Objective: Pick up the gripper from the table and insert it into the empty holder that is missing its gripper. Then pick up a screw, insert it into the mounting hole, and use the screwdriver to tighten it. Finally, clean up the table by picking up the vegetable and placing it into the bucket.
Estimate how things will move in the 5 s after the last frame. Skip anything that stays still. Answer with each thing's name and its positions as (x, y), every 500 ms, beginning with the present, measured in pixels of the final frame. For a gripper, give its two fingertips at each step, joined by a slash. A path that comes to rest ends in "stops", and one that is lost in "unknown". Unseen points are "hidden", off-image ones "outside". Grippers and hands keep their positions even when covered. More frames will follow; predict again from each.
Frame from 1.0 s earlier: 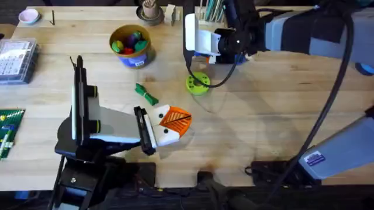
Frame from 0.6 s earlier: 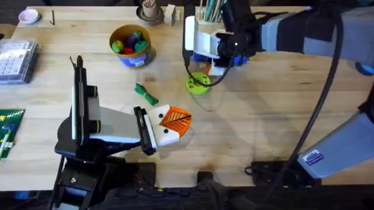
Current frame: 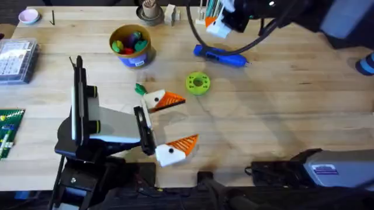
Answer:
green toy vegetable: (147, 94) (147, 94) (147, 94) (147, 94) (147, 94) (147, 94) (147, 94) (147, 94) (144, 92) (138, 61) (127, 26)
left gripper: (185, 100)/(198, 135) (187, 105)/(196, 128) (181, 94)/(198, 128) (141, 81)/(171, 90) (115, 71)/(152, 70) (117, 71)/(150, 69) (126, 81)/(156, 78) (133, 89)/(154, 86) (141, 87)/(148, 86) (135, 57)/(141, 56) (123, 22)/(130, 20)
right gripper: (206, 21)/(215, 2) (219, 13)/(230, 0) (220, 20)/(232, 2) (220, 21)/(233, 3) (223, 24)/(238, 4) (239, 20)/(258, 1) (243, 25)/(264, 5) (236, 49)/(256, 32) (233, 54)/(253, 38) stops

